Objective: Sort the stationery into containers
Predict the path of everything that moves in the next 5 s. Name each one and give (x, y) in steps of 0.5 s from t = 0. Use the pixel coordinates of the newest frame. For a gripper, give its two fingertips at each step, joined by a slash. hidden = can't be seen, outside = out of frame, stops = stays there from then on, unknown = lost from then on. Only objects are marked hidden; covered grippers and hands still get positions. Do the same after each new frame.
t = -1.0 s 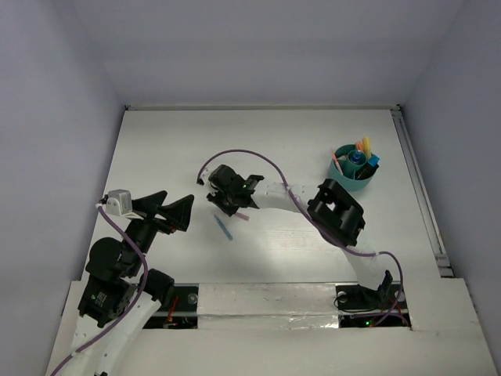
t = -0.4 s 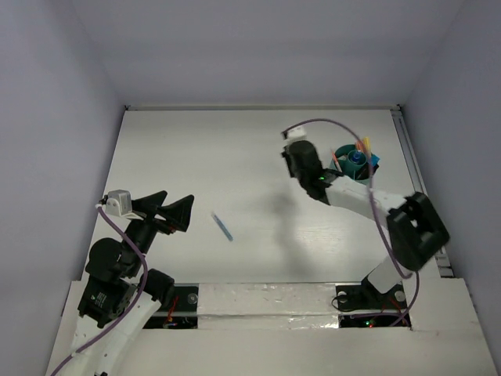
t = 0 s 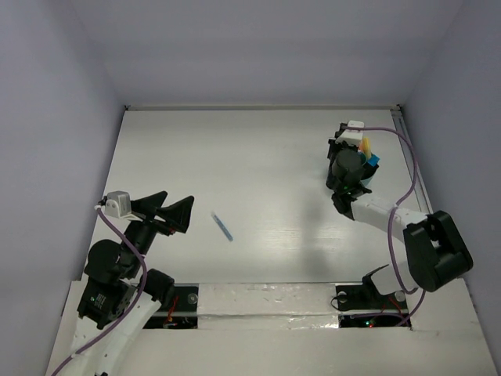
robot's right gripper: (344, 133)/(346, 134) (347, 136)/(349, 136) (345, 142)/(346, 142) (344, 142)/(347, 142) (342, 141)/(349, 142) (238, 163)/(250, 156) (212, 222)/(223, 212) (221, 219)/(221, 219) (306, 147)/(306, 147) (348, 134)/(348, 134) (348, 141)/(348, 141)

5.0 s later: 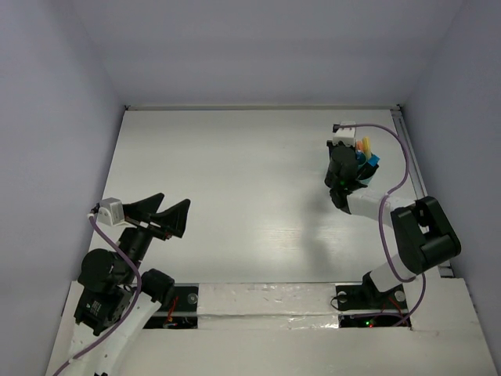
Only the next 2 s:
robot's left gripper: (162, 193)/(188, 199) (162, 193)/(188, 199) (163, 193)/(188, 198) (169, 186)/(195, 190) (168, 173)/(194, 175)
robot's right gripper: (349, 141)/(349, 141) (348, 150)/(356, 151) (334, 142)/(359, 147) (328, 155)/(349, 151) (354, 173)/(374, 163)

